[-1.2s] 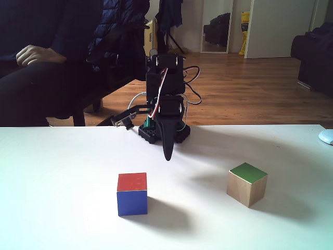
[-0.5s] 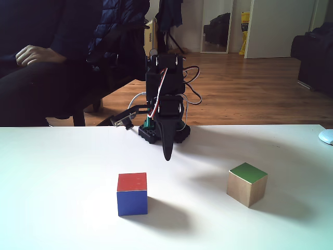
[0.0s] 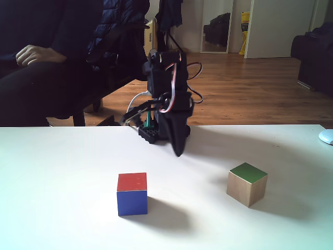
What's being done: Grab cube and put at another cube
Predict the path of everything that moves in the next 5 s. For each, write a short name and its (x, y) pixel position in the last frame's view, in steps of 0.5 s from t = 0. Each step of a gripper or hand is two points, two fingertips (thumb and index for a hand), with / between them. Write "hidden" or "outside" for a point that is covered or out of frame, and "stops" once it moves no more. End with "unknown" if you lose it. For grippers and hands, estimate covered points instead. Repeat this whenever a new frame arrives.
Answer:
wooden cube with green top: (247, 184) (247, 184) (247, 184) (247, 184) (247, 184) (247, 184) (248, 185) (241, 172) (202, 151) (162, 143) (134, 144)
gripper: (179, 157)/(180, 156) (199, 135)/(213, 131) (221, 135)/(247, 140) (232, 149)/(263, 165) (233, 167)/(265, 188) (234, 178)/(265, 200) (237, 184)/(256, 197) (237, 176)/(254, 187) (197, 153)/(207, 161) (147, 137)/(147, 141) (132, 143)/(127, 152)

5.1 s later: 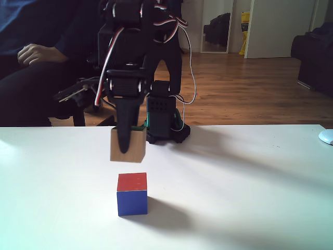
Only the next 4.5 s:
wooden cube with green top: (129, 144) (131, 154) (128, 165) (128, 168) stops
human hand: (23, 51)/(18, 57) (23, 51)/(18, 57) (23, 51)/(18, 57) (23, 51)/(18, 57) (23, 51)/(18, 57) (24, 50)/(18, 57) (24, 50)/(18, 57) (22, 51)/(17, 58) (1, 41)/(0, 53) outside
gripper: (130, 145)/(124, 155) (134, 157)/(128, 170) (131, 164)/(124, 178) (131, 168)/(122, 189) (138, 151)/(127, 175) (157, 95)/(157, 90) (167, 111)/(167, 111) (164, 153)/(164, 153) (167, 160)/(167, 160) (166, 160)/(166, 160)

